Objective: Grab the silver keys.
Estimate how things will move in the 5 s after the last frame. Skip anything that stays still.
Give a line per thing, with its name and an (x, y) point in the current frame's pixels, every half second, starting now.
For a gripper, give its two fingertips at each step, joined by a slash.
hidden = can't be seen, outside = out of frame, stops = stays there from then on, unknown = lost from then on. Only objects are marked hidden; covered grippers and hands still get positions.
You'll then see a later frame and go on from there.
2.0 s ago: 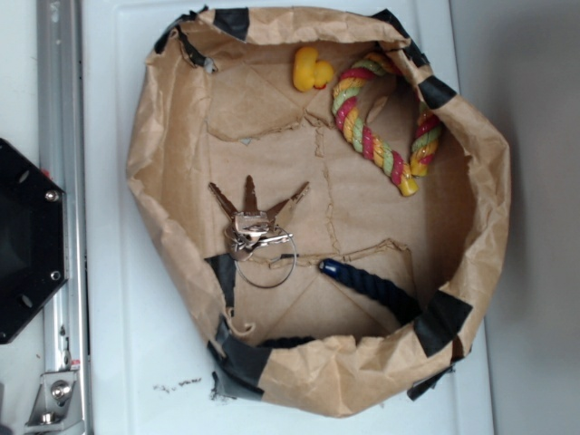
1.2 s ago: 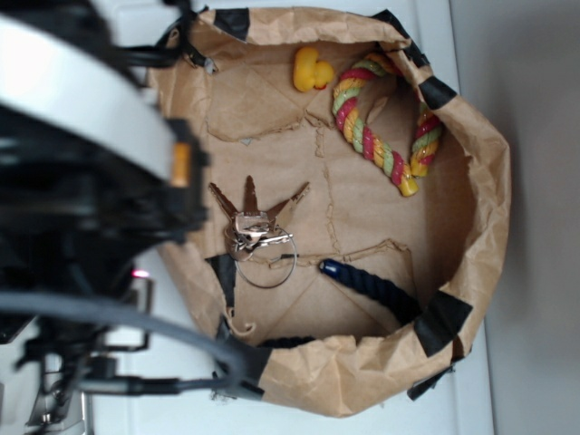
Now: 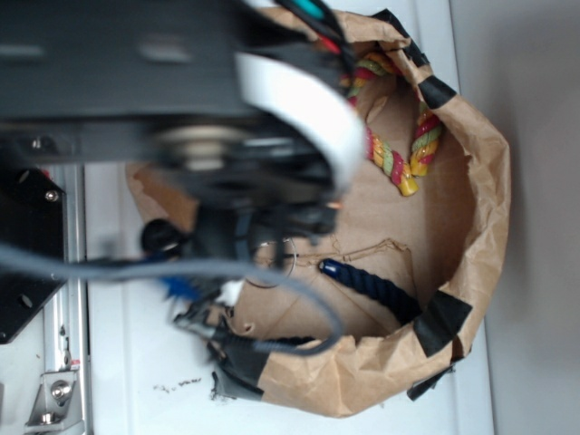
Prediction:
black robot gripper: (254, 163)/(270, 217) (320, 162)/(349, 206) (302, 168)/(333, 209) (281, 173)/(314, 212) (260, 189)/(293, 227) (257, 201)/(288, 237) (266, 208)/(294, 243) (258, 207)/(286, 241) (243, 204)/(270, 237) (248, 210)/(266, 233) (254, 216)/(264, 227)

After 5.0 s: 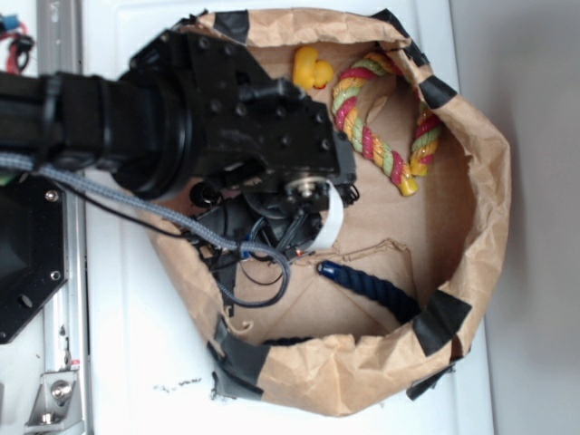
black robot gripper: (254, 216)/(264, 227) (301, 174)/(311, 186) (285, 154)/(314, 184) (256, 167)/(286, 204) (255, 179)/(278, 219) (257, 197)/(281, 237) (256, 209)/(279, 247) (255, 210)/(277, 247) (258, 211)/(277, 247) (273, 222)/(283, 242) (275, 226)/(283, 239)

